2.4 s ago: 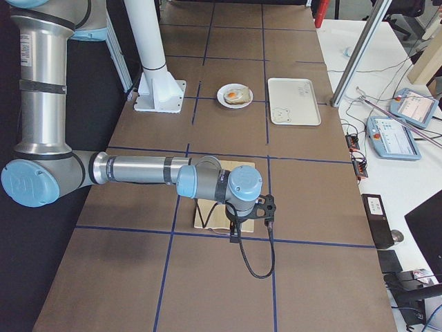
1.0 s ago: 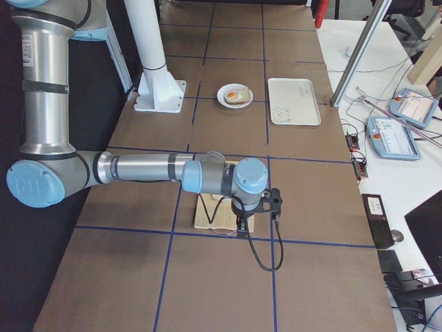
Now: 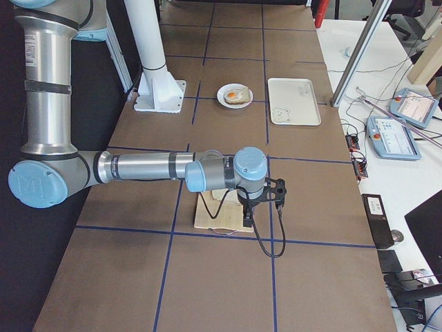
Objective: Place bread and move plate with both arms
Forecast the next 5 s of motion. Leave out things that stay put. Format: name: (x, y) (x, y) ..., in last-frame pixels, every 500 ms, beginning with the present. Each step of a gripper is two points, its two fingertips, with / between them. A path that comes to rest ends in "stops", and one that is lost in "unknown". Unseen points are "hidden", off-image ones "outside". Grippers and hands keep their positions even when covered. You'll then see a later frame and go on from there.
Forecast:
robot's right gripper: (251, 197)/(249, 221) (243, 187)/(239, 208) (232, 189)/(228, 208) (229, 190)/(225, 209) (232, 190)/(228, 209) (232, 192)/(229, 208) (230, 199)/(229, 203) (230, 198)/(230, 200) (234, 181)/(234, 182) (250, 152)/(250, 153) (263, 122)/(263, 122)

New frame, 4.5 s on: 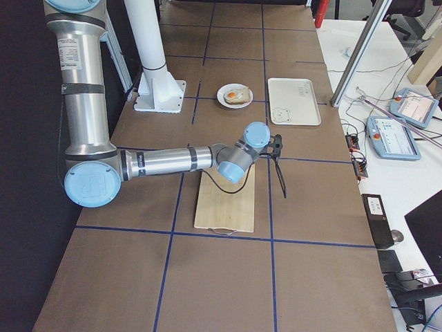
robot's left gripper: outside outside outside outside outside outside outside outside outside (255, 10)/(255, 13) (256, 25)/(258, 26)
robot's right gripper: (251, 151)/(251, 151) (264, 120)/(264, 121) (265, 90)/(265, 90) (253, 74)/(253, 74) (242, 79)/(242, 79) (237, 89)/(237, 90) (238, 95)/(238, 95) (242, 91)/(242, 100) (265, 95)/(264, 112) (280, 116)/(283, 132) (281, 135)/(288, 150)

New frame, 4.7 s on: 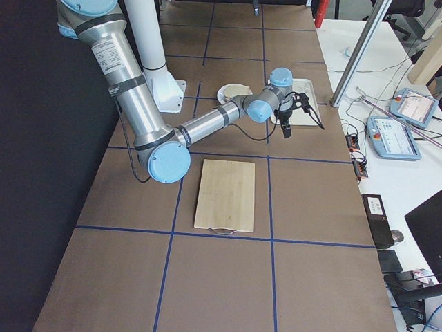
robot's left gripper: (256, 15)/(257, 17) (255, 33)/(258, 32) (250, 50)/(255, 47) (239, 66)/(244, 62) (234, 76)/(238, 73) (235, 84)/(237, 83) (232, 86)/(234, 85) (230, 88)/(232, 87) (231, 90)/(233, 90) (232, 90)/(232, 90) (233, 86)/(233, 86)
robot's right gripper: (282, 123)/(286, 138) (278, 140)/(284, 157) (274, 154)/(278, 174) (272, 163)/(275, 184) (269, 168)/(270, 189) stops

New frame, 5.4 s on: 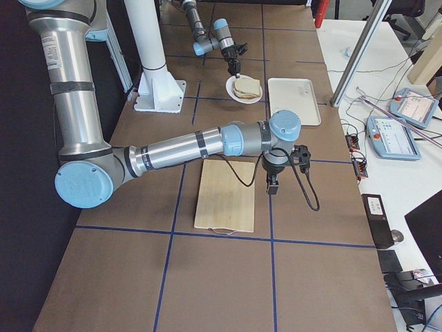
plain bread slice: (247, 86) (269, 86) (292, 87) (294, 89) stops
white plate with egg toast: (244, 89) (266, 90) (288, 91) (291, 93) stops
robot's left gripper: (239, 82)/(239, 82) (259, 81)/(259, 81) (278, 86)/(279, 86) (282, 89)/(283, 88) (277, 88)/(284, 84) (271, 72)/(280, 69) (267, 46)/(273, 47) (266, 20)/(268, 25) outside/(258, 2) outside outside
robot's right gripper: (268, 169)/(269, 191) (267, 169)/(269, 191) (268, 168)/(270, 190) (269, 167)/(270, 189) (269, 168)/(270, 190) (268, 169)/(269, 191) (266, 171)/(268, 193) (263, 177)/(263, 199) (256, 184)/(257, 208) (245, 195)/(245, 219) (236, 203)/(235, 227)

